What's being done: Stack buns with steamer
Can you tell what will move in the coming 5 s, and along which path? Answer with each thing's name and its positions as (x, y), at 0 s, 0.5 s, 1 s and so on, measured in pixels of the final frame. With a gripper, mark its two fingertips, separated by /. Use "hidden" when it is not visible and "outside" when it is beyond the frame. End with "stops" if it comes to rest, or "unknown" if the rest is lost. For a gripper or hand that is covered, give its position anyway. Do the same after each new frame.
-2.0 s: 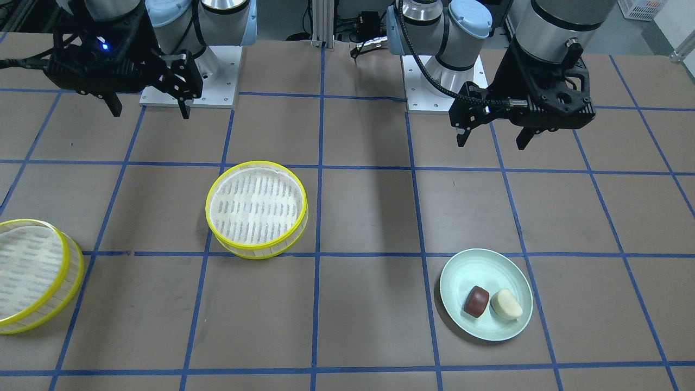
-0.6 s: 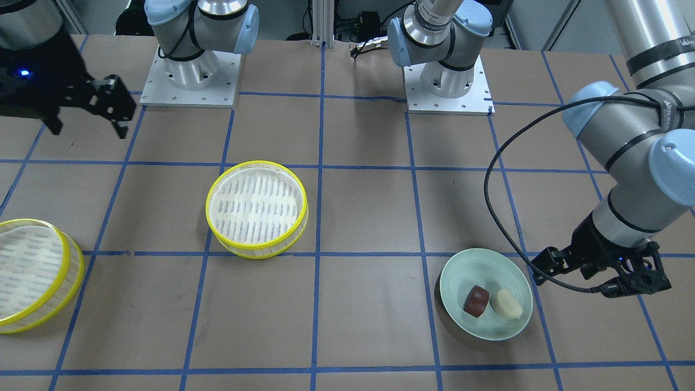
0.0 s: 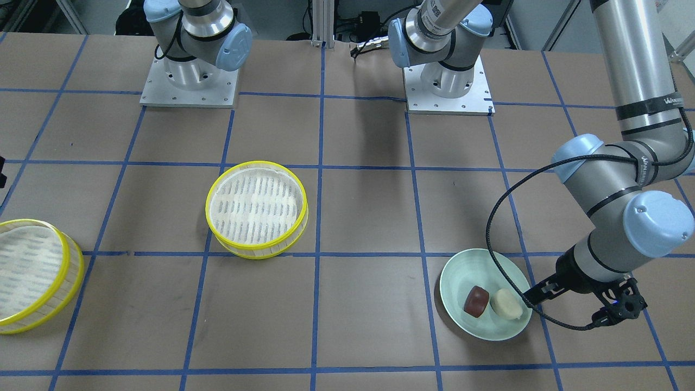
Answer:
white bun: (506, 305) (506, 305) (506, 305) (506, 305) (506, 305) (512, 306) (481, 295) (391, 266) (320, 229) (268, 199) (261, 187)
yellow-rimmed steamer tier: (27, 275) (28, 273) (31, 262) (34, 251) (37, 239) (44, 211) (60, 183) (89, 156) (94, 153) (98, 153) (104, 155)
robot's left gripper: (559, 287)/(527, 303) (547, 297)/(516, 316) (535, 305)/(505, 324) (525, 304)/(498, 321) (514, 305)/(495, 316) (509, 311)/(505, 313) (494, 301)/(491, 302) (392, 264)/(389, 265) (301, 222)/(298, 223) (267, 199)/(263, 200) (276, 191)/(252, 196)
robot's right gripper: (4, 183)/outside outside outside outside outside outside outside (24, 162)/(19, 163) (31, 159)/(26, 159) (32, 158)/(27, 159) (38, 159)/(33, 159)

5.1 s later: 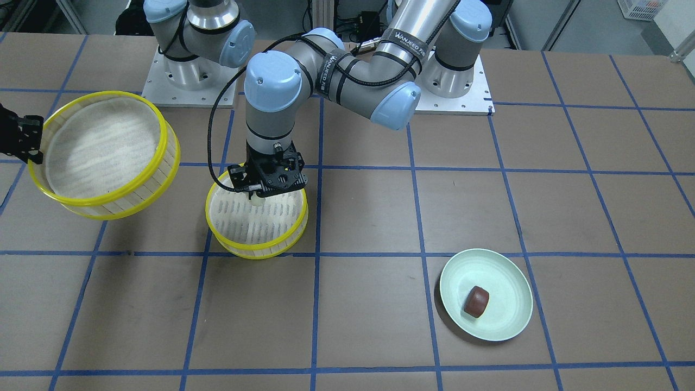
white bun: (261, 186) (259, 211) (239, 230) (239, 230) hidden hidden hidden hidden hidden hidden hidden
brown bun: (476, 301) (476, 301) (476, 301) (476, 301) (476, 301) (476, 301) (476, 301) (475, 302) (474, 299) (471, 270) (469, 241)
yellow-rimmed steamer tier: (104, 155) (123, 160) (133, 162) (157, 168) (195, 176) (227, 184) (242, 190) (249, 194) stops
robot's left gripper: (278, 190)/(250, 196) (289, 190)/(248, 197) (311, 203)/(268, 209) (398, 237)/(354, 243) (485, 263)/(441, 264) (496, 296)/(455, 292) (500, 303)/(461, 296) (487, 301)/(457, 296) (477, 301)/(469, 299) (480, 287)/(476, 286) (465, 246)/(462, 245)
robot's right gripper: (42, 159)/(37, 160) (64, 164)/(59, 165) (69, 165)/(64, 166) (99, 171)/(95, 171) (145, 176)/(141, 177) (175, 176)/(172, 176) (194, 184)/(191, 184) (199, 185)/(195, 185) stops

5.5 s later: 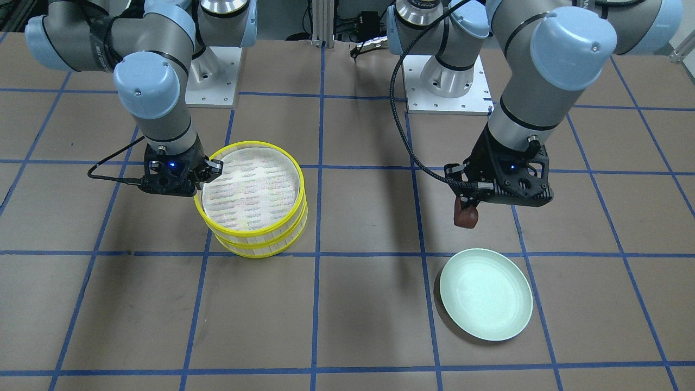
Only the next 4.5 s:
brown bun: (466, 213) (424, 198) (383, 183) (326, 174) (298, 178) (270, 181) (253, 184) stops
robot's left gripper: (467, 208)/(463, 208) (461, 186)/(458, 185) (402, 174)/(399, 174) (321, 170)/(317, 170) (286, 188)/(281, 188) (300, 185)/(261, 186) (341, 184)/(294, 183) (438, 179)/(386, 177) (483, 147)/(429, 145) (478, 139)/(426, 137)
robot's right gripper: (201, 185)/(197, 185) (207, 183)/(192, 182) (210, 184)/(169, 181) (189, 142)/(132, 139) (173, 100)/(109, 97) (177, 100)/(115, 97) stops

